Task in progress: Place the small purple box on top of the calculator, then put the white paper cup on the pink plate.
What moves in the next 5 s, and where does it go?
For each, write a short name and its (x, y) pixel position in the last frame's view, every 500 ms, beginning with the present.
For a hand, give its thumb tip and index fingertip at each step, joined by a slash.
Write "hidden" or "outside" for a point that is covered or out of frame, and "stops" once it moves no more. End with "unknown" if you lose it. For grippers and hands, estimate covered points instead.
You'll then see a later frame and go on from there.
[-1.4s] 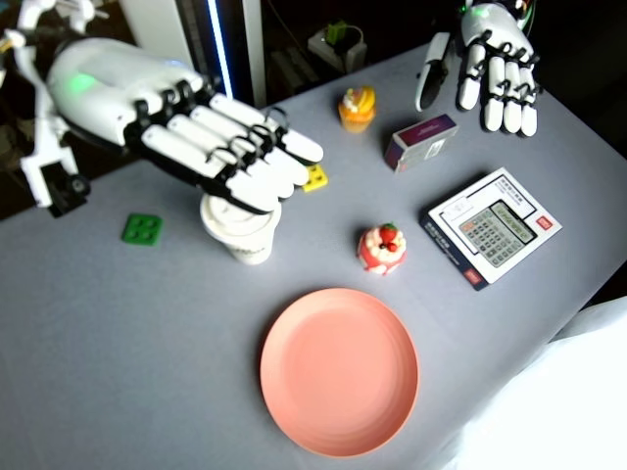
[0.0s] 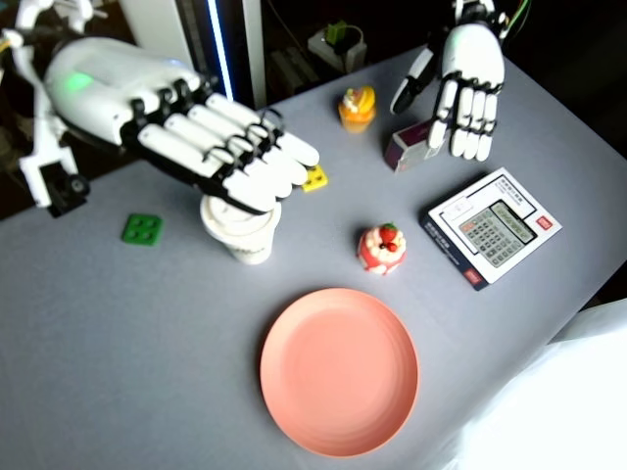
small purple box: (421, 142) (421, 140) (436, 131) (489, 155) (500, 196) (500, 210) stops
white paper cup: (242, 218) (242, 218) (242, 218) (242, 218) (242, 218) (242, 218) (242, 218) (242, 218) (242, 218) (244, 218) (296, 249)
left robot hand: (243, 166)/(316, 160) (243, 166)/(316, 161) (243, 166)/(317, 161) (246, 167)/(320, 161) (246, 168)/(320, 163) (246, 168)/(319, 164) (241, 161)/(312, 153) (236, 177)/(310, 179) (232, 199)/(310, 220) (228, 208)/(295, 226) (274, 246)/(346, 265)
right robot hand: (395, 112)/(434, 146) (403, 120)/(426, 154) (422, 119)/(439, 153) (470, 144)/(499, 173) (476, 191)/(526, 211) (465, 193)/(550, 234) (473, 154)/(585, 184) (478, 134)/(591, 148) (479, 129)/(594, 142) (478, 131)/(588, 146) (476, 133)/(577, 145)

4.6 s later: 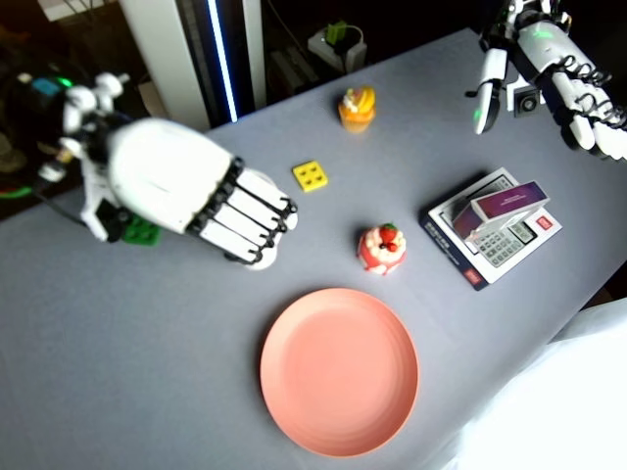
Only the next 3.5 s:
white paper cup: (245, 217) (309, 258) (337, 312) (347, 335) (348, 334) (350, 330) stops
left robot hand: (227, 210)/(291, 225) (285, 256)/(360, 275) (312, 311)/(386, 348) (324, 332)/(410, 388) (329, 322)/(424, 384) (337, 307)/(433, 365) (339, 270)/(435, 327) (321, 194)/(414, 212)
right robot hand: (478, 132)/(587, 147) (475, 133)/(574, 144) (471, 130)/(570, 138) (470, 126)/(572, 131) (469, 126)/(569, 131) (465, 130)/(561, 137) (464, 128)/(560, 135) (463, 114)/(565, 115)

